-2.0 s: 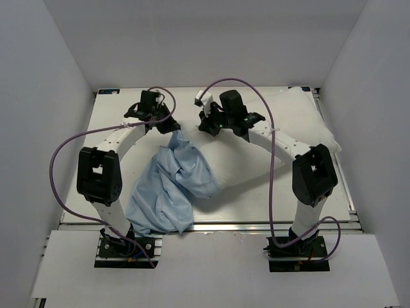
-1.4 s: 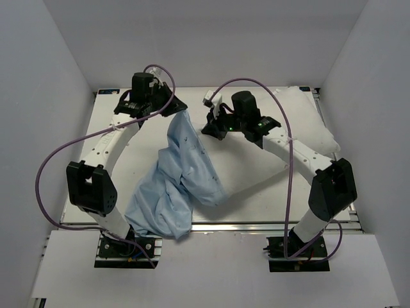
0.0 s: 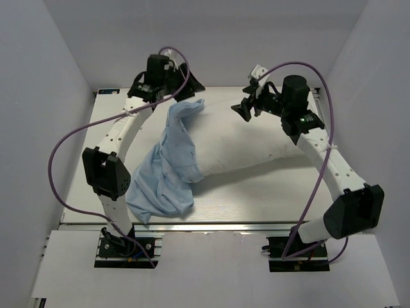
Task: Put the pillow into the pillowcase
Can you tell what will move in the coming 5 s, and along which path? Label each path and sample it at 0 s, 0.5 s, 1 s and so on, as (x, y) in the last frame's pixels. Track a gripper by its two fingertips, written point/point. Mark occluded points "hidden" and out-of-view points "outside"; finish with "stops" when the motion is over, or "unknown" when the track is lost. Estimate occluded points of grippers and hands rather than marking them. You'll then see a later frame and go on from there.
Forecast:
white pillow: (255, 134) (255, 134) (255, 134) (255, 133) (242, 124) (229, 116) (230, 118) (243, 126) stops
light blue pillowcase: (167, 171) (166, 169) (166, 170) (166, 170) (165, 177) (166, 181) (162, 180) (159, 179) (158, 173) stops
robot's left gripper: (194, 94)/(203, 89) (177, 136)/(188, 131) (194, 167)/(203, 164) (199, 160)/(199, 160) (205, 139)/(205, 139) (214, 136)/(214, 136) (198, 129)/(198, 129) (186, 134)/(196, 128) (164, 125)/(178, 122) (168, 149)/(185, 152) (168, 144)/(185, 149)
robot's right gripper: (230, 107)/(242, 91) (230, 157)/(234, 136) (223, 161)/(227, 140) (218, 147)/(218, 147) (205, 125)/(205, 125) (207, 118)/(207, 118) (208, 121)/(208, 121) (201, 127)/(209, 118) (228, 149)/(235, 128) (240, 159)/(245, 139) (236, 150)/(239, 136)

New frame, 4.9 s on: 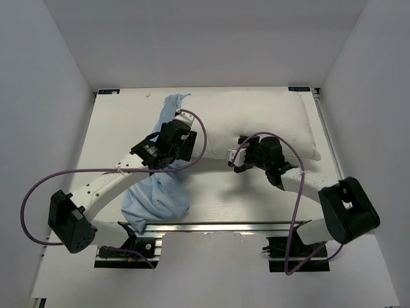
white pillow: (244, 124) (244, 125) (244, 133) (247, 136) (248, 127) (248, 117) (247, 106) stops
light blue pillowcase: (159, 173) (159, 172) (157, 175) (156, 174) (163, 158) (169, 144) (171, 136) (169, 140) stops
robot's left gripper: (170, 144)/(187, 149) (167, 150)/(183, 156) (173, 133)/(190, 139) (178, 95)/(198, 101) (187, 102)/(206, 106) (173, 133)/(190, 132) (179, 130)/(192, 127) (173, 111)/(186, 107) (171, 108)/(181, 106) (176, 107)/(176, 107) (189, 103)/(189, 103)
robot's right gripper: (237, 155)/(240, 137) (236, 128)/(237, 126) (230, 134)/(230, 133) (229, 121)/(230, 121) (236, 101)/(237, 101) (249, 80)/(260, 75) (244, 100)/(256, 83) (233, 114)/(245, 98) (228, 105)/(240, 89) (222, 111)/(233, 95) (220, 100)/(220, 100)

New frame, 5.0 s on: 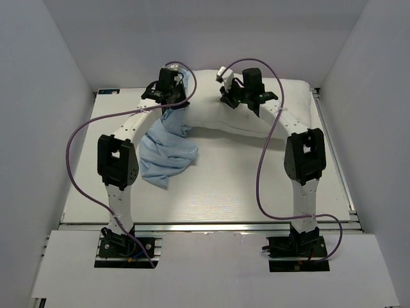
white pillow: (245, 106) (242, 109) (243, 126) (245, 132) (246, 137) (247, 140) (247, 140) (245, 139) (242, 139) (240, 141) (239, 144)
light blue pillowcase: (168, 140) (167, 137) (169, 150) (178, 148) (177, 157) (176, 163) (175, 163) (174, 162) (172, 165) (166, 172) (165, 172)
robot's left gripper: (188, 104)/(188, 104) (201, 77)/(201, 77) (208, 98)/(208, 98) (235, 103)/(235, 103) (220, 141)/(220, 141) (206, 148)/(216, 144) (189, 141)/(202, 135) (177, 126)/(189, 118) (178, 108)/(185, 103) (172, 125)/(180, 118) (159, 128)/(169, 120)
robot's right gripper: (220, 100)/(221, 99) (213, 95)/(213, 95) (213, 108)/(213, 108) (222, 115)/(222, 115) (232, 140)/(237, 129) (233, 105)/(246, 93) (225, 109)/(233, 100) (228, 110)/(228, 110) (227, 106)/(227, 106) (223, 116)/(223, 116) (223, 123)/(223, 123)

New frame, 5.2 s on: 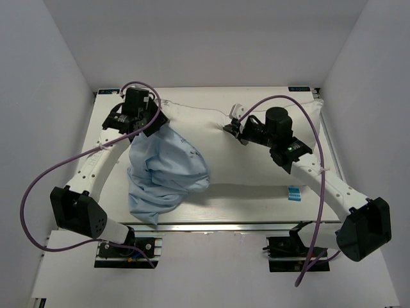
white pillow: (239, 145) (240, 149) (243, 155) (246, 161) (247, 164) (249, 166) (252, 171) (255, 178) stops
light blue pillowcase: (164, 172) (162, 171) (160, 170) (160, 172) (161, 176) (161, 178) (160, 182) (160, 186) (157, 182) (160, 171) (169, 155)
robot's left gripper: (158, 127)/(167, 120) (162, 121)/(162, 121) (166, 105)/(166, 105) (167, 102)/(167, 102) (191, 134)/(191, 134) (191, 139)/(191, 139) (188, 147)/(188, 147) (177, 149)/(177, 149) (179, 139)/(179, 139) (193, 136)/(193, 136) (204, 126)/(204, 126)
robot's right gripper: (223, 127)/(223, 127) (223, 134)/(223, 134) (222, 151)/(222, 151) (224, 161)/(224, 161) (220, 166)/(221, 160) (210, 150)/(216, 124) (194, 157)/(195, 144) (197, 162)/(197, 162) (189, 168)/(189, 167) (184, 155)/(184, 154) (192, 132)/(192, 131)

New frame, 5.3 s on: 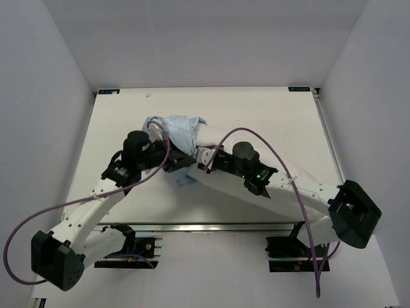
white pillow: (258, 178) (256, 182) (253, 183) (250, 184) (250, 184) (248, 183) (241, 179) (235, 177) (230, 179) stops
light blue pillowcase: (174, 146) (169, 153) (167, 156) (166, 163) (164, 165) (164, 165) (164, 163) (160, 155) (156, 157) stops
robot's left gripper: (196, 160)/(196, 160) (183, 180)/(184, 179) (150, 168)/(162, 166) (173, 138)/(187, 137) (180, 139)/(191, 141) (185, 145)/(185, 145) (207, 125)/(207, 125) (200, 133)/(200, 133) (184, 120)/(193, 121) (183, 134)/(191, 135) (181, 139)/(181, 139)
robot's right gripper: (194, 150)/(195, 145) (210, 185)/(210, 161) (212, 167)/(223, 146) (212, 180)/(217, 167) (211, 182)/(216, 167) (212, 176)/(214, 169) (204, 159)/(204, 159) (202, 148)/(204, 145) (212, 157)/(223, 138) (216, 158)/(227, 143) (215, 155)/(223, 144)

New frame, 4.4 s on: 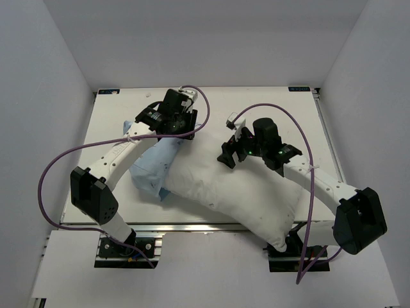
white pillow: (228, 181) (228, 180) (226, 173) (224, 169) (224, 169) (224, 169) (225, 160) (230, 141) (239, 144) (243, 148) (243, 148)
light blue pillowcase: (154, 158) (154, 158) (152, 155) (149, 152) (148, 150) (148, 150) (155, 140) (158, 127) (163, 132) (165, 135) (166, 137)
robot's left gripper: (183, 133)/(193, 135) (181, 139)/(181, 139) (200, 115)/(200, 115) (193, 116)/(202, 117) (171, 132)/(183, 135) (173, 133)/(173, 133) (207, 116)/(207, 116) (221, 108)/(221, 108) (208, 152)/(208, 152) (207, 159)/(207, 159) (204, 163)/(204, 163)
robot's right gripper: (217, 158)/(228, 144) (214, 156)/(224, 143) (211, 143)/(211, 143) (210, 131)/(210, 131) (211, 135)/(211, 135) (211, 136)/(211, 136) (205, 130)/(205, 130) (210, 108)/(210, 108) (220, 135)/(220, 135) (217, 144)/(225, 126) (225, 134)/(234, 116)

